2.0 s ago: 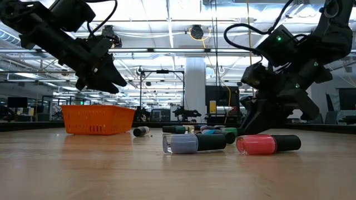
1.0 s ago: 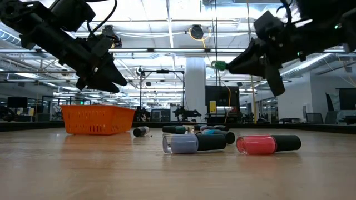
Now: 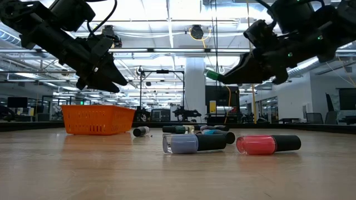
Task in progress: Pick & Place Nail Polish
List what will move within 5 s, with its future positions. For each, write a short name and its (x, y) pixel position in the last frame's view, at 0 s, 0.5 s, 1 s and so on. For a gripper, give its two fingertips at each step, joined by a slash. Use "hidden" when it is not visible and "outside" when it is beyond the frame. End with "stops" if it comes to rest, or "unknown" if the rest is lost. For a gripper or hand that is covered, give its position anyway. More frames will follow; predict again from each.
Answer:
green nail polish bottle: (217, 77) (226, 43) (226, 57) (225, 71) (225, 86) (224, 81) (223, 77) (222, 74) (222, 73) (199, 58) (170, 49)
robot's left gripper: (121, 92)/(128, 85) (122, 91)/(128, 84) (123, 90)/(129, 83) (139, 66)/(144, 52) (173, 73)/(179, 58) (211, 82)/(219, 66) (224, 79)/(233, 64) (224, 78)/(232, 66) (227, 72)/(230, 69) (202, 60)/(204, 58) (172, 51)/(173, 50)
robot's right gripper: (221, 80)/(220, 79) (231, 46)/(228, 48) outside (229, 64)/(227, 65) (228, 86)/(228, 84) (228, 78)/(228, 76) (227, 77)/(227, 75) (227, 77)/(227, 75) (227, 78)/(227, 74) (230, 83)/(232, 75) (231, 84)/(233, 77)

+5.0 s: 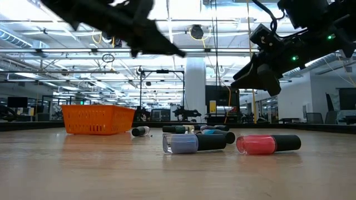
green nail polish bottle: (174, 49) (126, 43) (112, 54) (110, 71) (108, 87) (105, 95) (105, 97) hidden hidden hidden hidden
robot's left gripper: (175, 51)/(177, 50) (123, 44)/(124, 41) outside (108, 48)/(106, 44) (110, 90)/(111, 87) (106, 99)/(108, 96) (106, 100)/(108, 95) (106, 100)/(110, 92) (108, 94)/(112, 86) stops
robot's right gripper: (231, 84)/(233, 77) (231, 79)/(233, 73) (231, 79)/(233, 74) (230, 80)/(233, 74) (230, 80)/(232, 74) (230, 79)/(232, 74) (230, 79)/(232, 74) (230, 79)/(232, 74) (230, 77)/(226, 79) (268, 71)/(251, 77) (302, 145)/(269, 141)

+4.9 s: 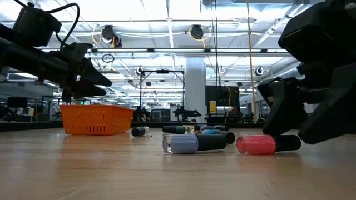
red nail polish bottle: (268, 144) (265, 144) (257, 124) (219, 63) (212, 39) (213, 28) hidden hidden hidden (208, 65) (209, 64)
robot's left gripper: (108, 93)/(113, 85) (108, 93)/(113, 85) (108, 93)/(113, 85) (108, 94)/(113, 85) (108, 93)/(113, 84) (108, 94)/(113, 84) (108, 94)/(113, 85) (108, 94)/(113, 85) (111, 82)/(112, 68) (125, 43)/(123, 29) (173, 63)/(178, 52)
robot's right gripper: (300, 142)/(268, 137) (291, 157)/(274, 152) (274, 136)/(267, 134) (225, 56)/(224, 54) (207, 73)/(206, 73) outside outside outside (215, 53)/(213, 54) (216, 71)/(215, 69) (217, 69)/(216, 67)

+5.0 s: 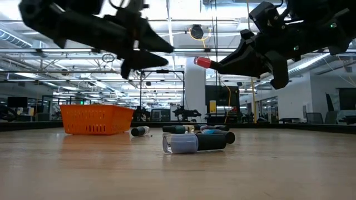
red nail polish bottle: (209, 64) (210, 64) (210, 61) (210, 62) (210, 62) (203, 60) (165, 57) (116, 81) (103, 96) hidden hidden
robot's left gripper: (170, 62)/(175, 50) (192, 65)/(199, 52) (212, 69)/(220, 56) (218, 66)/(227, 52) (217, 69)/(225, 56) (220, 65)/(223, 61) (171, 60)/(173, 58) (121, 87)/(123, 85) (112, 101)/(114, 98) (110, 104)/(114, 101) (109, 107)/(118, 98)
robot's right gripper: (217, 69)/(216, 67) (218, 69)/(218, 67) (218, 66)/(217, 64) (218, 68)/(218, 65) (218, 67)/(218, 65) (218, 68)/(217, 64) (219, 64)/(219, 59) (225, 47)/(226, 46) stops

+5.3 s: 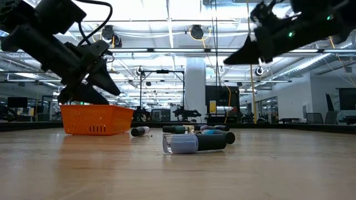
purple nail polish bottle: (214, 129) (214, 129) (214, 129) (214, 129) (214, 129) (214, 129) (219, 118) (217, 98) (216, 78) (217, 68) (217, 66)
robot's left gripper: (111, 105)/(121, 95) (112, 104)/(121, 94) (128, 83)/(135, 70) (135, 67)/(140, 53) (135, 68)/(140, 55) (134, 69)/(139, 56) (132, 75)/(137, 62) (131, 75)/(137, 63) (131, 77)/(137, 64) (130, 78)/(138, 64) (155, 73)/(161, 56)
robot's right gripper: (223, 62)/(226, 62) (224, 106)/(229, 105) (222, 125)/(228, 124) (222, 134)/(227, 132) (224, 136)/(226, 135) (222, 133)/(223, 132) (220, 119)/(221, 118) (219, 90)/(218, 88) (218, 78)/(217, 75) (220, 71)/(219, 68) (219, 68)/(218, 65)

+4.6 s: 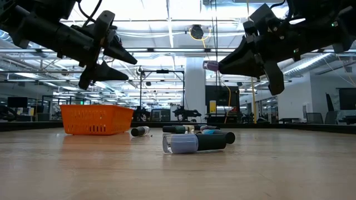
purple nail polish bottle: (217, 67) (217, 66) hidden hidden (233, 73) (232, 70) (232, 65) (232, 62) (227, 61) (203, 56) (179, 51)
robot's left gripper: (131, 78)/(138, 63) (165, 74)/(172, 57) (181, 82)/(191, 72) (182, 77)/(191, 68) (183, 74)/(193, 62) (197, 67)/(204, 46) (222, 76)/(231, 56) (236, 69)/(245, 46) (237, 64)/(240, 58) (230, 62)/(232, 58) (183, 54)/(185, 51)
robot's right gripper: (219, 69)/(219, 66) (219, 68)/(218, 65) (232, 12)/(228, 14) outside (238, 70)/(236, 70) (235, 73)/(234, 71) (235, 67)/(234, 65) (235, 66)/(234, 64) (235, 65)/(234, 63) (237, 66)/(236, 62) (250, 53)/(249, 53)

